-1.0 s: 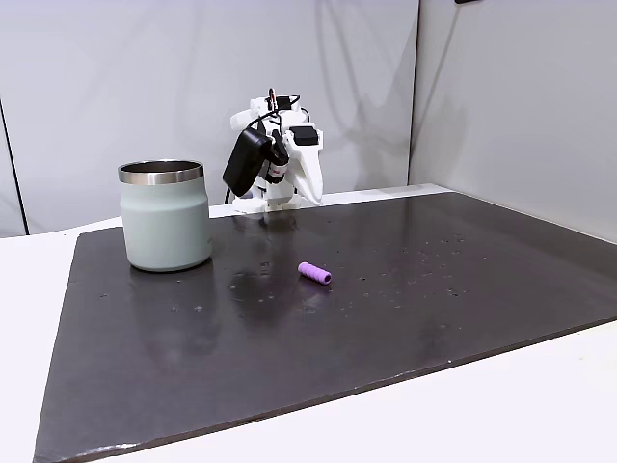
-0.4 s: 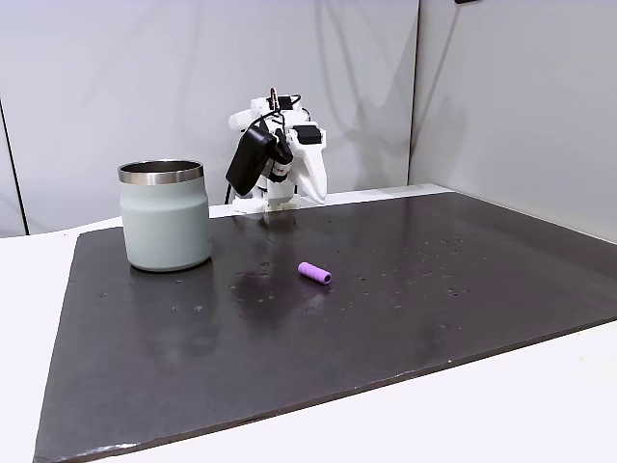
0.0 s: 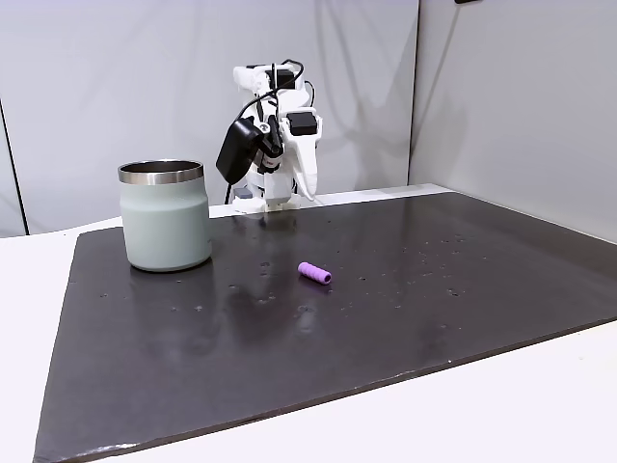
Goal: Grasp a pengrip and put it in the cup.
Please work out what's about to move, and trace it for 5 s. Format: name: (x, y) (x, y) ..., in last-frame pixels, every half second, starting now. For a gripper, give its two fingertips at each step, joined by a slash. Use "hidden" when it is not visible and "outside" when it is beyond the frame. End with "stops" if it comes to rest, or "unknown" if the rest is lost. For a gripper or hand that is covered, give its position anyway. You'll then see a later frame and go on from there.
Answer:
purple pen grip: (314, 273) (314, 273) (314, 273) (314, 273) (314, 273) (314, 273) (324, 271) (328, 258) (319, 209) (277, 165) (219, 141)
white robot gripper: (312, 200)/(310, 198) (318, 224)/(316, 221) (328, 224)/(326, 221) (340, 219)/(338, 216) (327, 237)/(331, 231) (308, 261)/(320, 252) (314, 271)/(324, 262) (320, 260)/(325, 254) (311, 210)/(313, 205) (269, 166)/(272, 162) (211, 141)/(215, 139)

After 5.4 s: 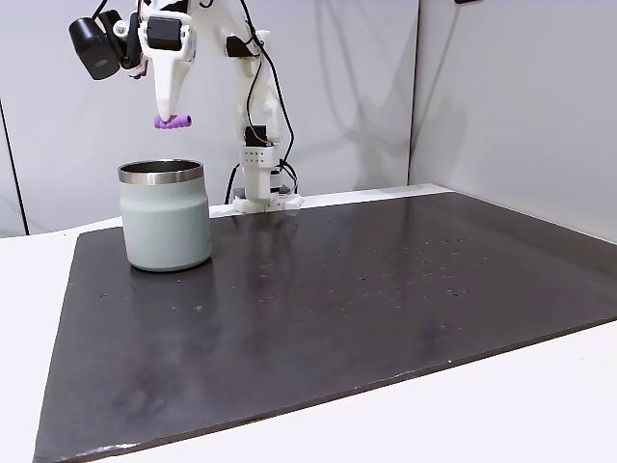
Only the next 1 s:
white robot gripper: (165, 122)/(170, 120) (157, 125)/(162, 124) (146, 123)/(157, 133)

